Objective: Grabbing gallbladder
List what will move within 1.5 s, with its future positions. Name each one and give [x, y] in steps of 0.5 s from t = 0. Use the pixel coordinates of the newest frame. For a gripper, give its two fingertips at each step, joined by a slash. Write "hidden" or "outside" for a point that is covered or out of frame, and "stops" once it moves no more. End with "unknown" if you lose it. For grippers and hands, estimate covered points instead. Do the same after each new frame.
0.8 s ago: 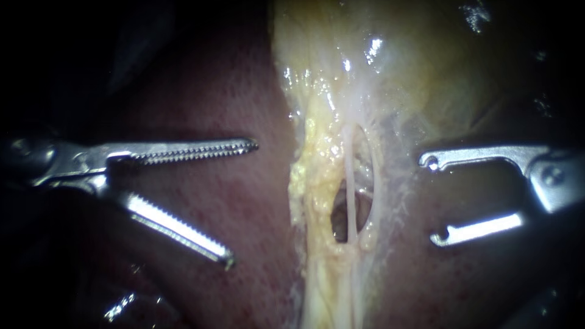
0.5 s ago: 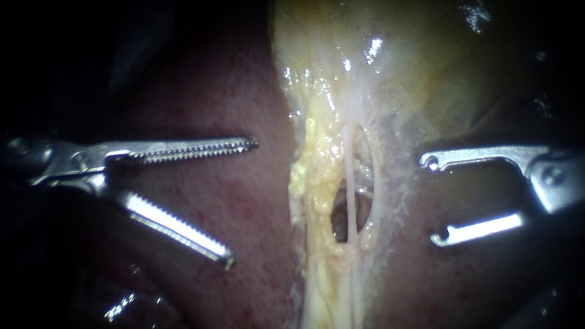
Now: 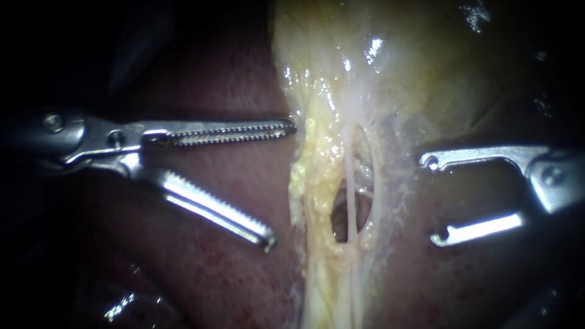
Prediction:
left gripper: [296, 127]/[272, 245] [313, 129]/[297, 224] [314, 143]/[306, 211] [310, 173]/[303, 183]

